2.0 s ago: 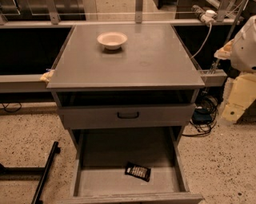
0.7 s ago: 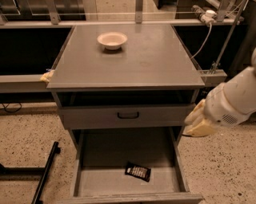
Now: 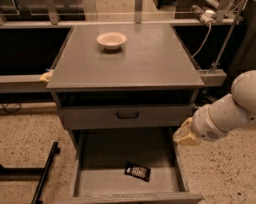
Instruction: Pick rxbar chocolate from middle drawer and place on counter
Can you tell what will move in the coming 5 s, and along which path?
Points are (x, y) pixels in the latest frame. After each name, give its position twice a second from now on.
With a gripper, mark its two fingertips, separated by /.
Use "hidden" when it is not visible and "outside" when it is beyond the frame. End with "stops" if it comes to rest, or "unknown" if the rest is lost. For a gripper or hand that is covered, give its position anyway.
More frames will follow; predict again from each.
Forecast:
robot gripper with yellow fingers: (173, 137)/(174, 140) (170, 143)/(172, 146) (160, 159)/(161, 163) (142, 162)/(143, 165) (137, 165)/(139, 169) (138, 167)/(139, 171) (140, 166)/(141, 169) (140, 162)/(139, 173) (141, 153)/(137, 184) (139, 154)/(135, 184) (139, 155)/(136, 183)

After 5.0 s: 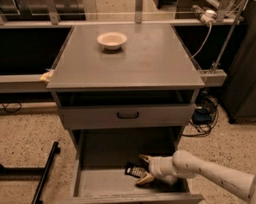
black RXBAR chocolate bar: (138, 172) (138, 172) (137, 172) (139, 166) (141, 166) (145, 159) (147, 153) (146, 150) (141, 141) (137, 120) (138, 100)
gray drawer with black handle: (130, 168) (130, 168) (130, 165) (129, 161) stops
robot gripper with yellow fingers: (139, 155)/(136, 183) (138, 160)/(136, 183) (138, 164)/(136, 177) (140, 159)/(138, 172) (142, 158)/(140, 171) (145, 152)/(144, 164) (147, 146)/(147, 159) (145, 143)/(145, 156) (142, 133)/(141, 147) (139, 110)/(138, 126) (141, 89)/(138, 107)

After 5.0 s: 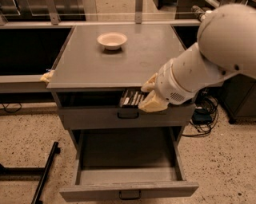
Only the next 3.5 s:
black RXBAR chocolate bar: (138, 100) (136, 96) (131, 87) (124, 71) (122, 59) (123, 59) (122, 63) (124, 75)
robot gripper with yellow fingers: (141, 89)/(138, 107) (139, 85)/(136, 103) (134, 75)/(131, 94) (125, 60)/(124, 76) (122, 51)/(121, 65) (123, 51)/(122, 65) (122, 53)/(121, 69) (122, 52)/(120, 75)

